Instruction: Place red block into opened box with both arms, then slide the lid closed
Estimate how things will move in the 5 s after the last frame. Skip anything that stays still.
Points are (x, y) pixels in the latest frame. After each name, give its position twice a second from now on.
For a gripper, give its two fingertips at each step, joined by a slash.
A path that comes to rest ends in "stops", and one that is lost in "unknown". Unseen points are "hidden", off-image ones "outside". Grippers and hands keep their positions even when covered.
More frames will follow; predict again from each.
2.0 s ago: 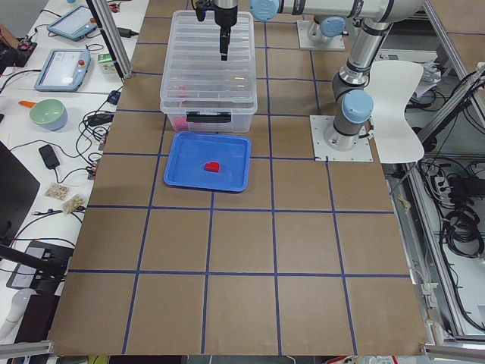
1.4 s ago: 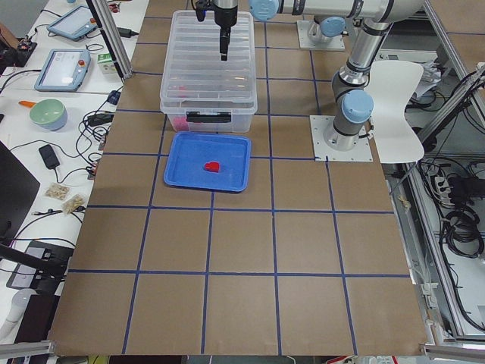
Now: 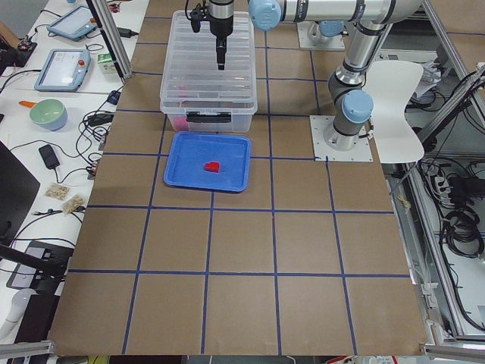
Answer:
red block: (212, 166) (212, 166) (212, 166) (212, 166) (212, 166) (212, 166) (212, 166) (212, 166) (210, 151) (208, 130) (208, 108)
clear ribbed plastic lid: (210, 58) (210, 58) (210, 58) (210, 48) (210, 42) (211, 37) (211, 33) stops
robot's left gripper: (221, 72)/(222, 56) (219, 93)/(220, 75) (217, 118)/(219, 99) (214, 145)/(218, 125) (211, 162)/(216, 142) (208, 174)/(213, 155) (211, 176)/(215, 158) (214, 174)/(217, 161) (213, 170)/(214, 163) (211, 155)/(213, 148) (208, 113)/(210, 106)
robot's right gripper: (222, 8)/outside (217, 17)/(220, 8) (215, 17)/(218, 8) (214, 11)/(217, 2) (213, 6)/outside (213, 1)/outside outside outside outside outside outside

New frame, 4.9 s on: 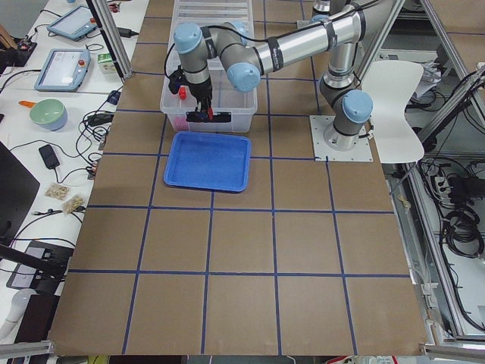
red block: (206, 114) (212, 89) (215, 84) (217, 91) (220, 100) hidden hidden hidden hidden hidden hidden
robot's left gripper: (208, 124)/(210, 117) (213, 89)/(214, 83) (220, 92)/(221, 87) (220, 99)/(221, 94) (223, 108)/(224, 102) (227, 112)/(227, 106) (226, 113)/(226, 106) (218, 107)/(219, 92) (214, 84)/(215, 69) (217, 66)/(219, 51) (219, 63)/(220, 48)

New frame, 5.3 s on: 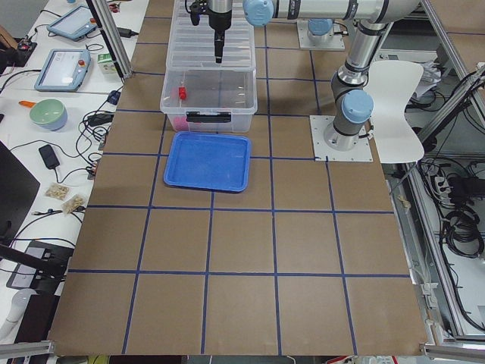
clear ribbed plastic lid: (211, 31) (211, 31) (211, 31) (211, 32) (211, 35) (211, 41) (211, 47) (211, 51) (211, 56) stops
robot's left gripper: (219, 63)/(220, 48) (219, 63)/(220, 48) (219, 63)/(220, 48) (219, 63)/(220, 48) (220, 64)/(221, 49) (222, 64)/(223, 49) (233, 62)/(233, 46) (229, 65)/(229, 50) (236, 66)/(236, 51) (231, 65)/(233, 50) (230, 63)/(231, 48)
robot's right gripper: outside outside outside outside outside (218, 2)/outside (217, 8)/outside (217, 12)/(219, 3) (216, 10)/(218, 0) outside outside

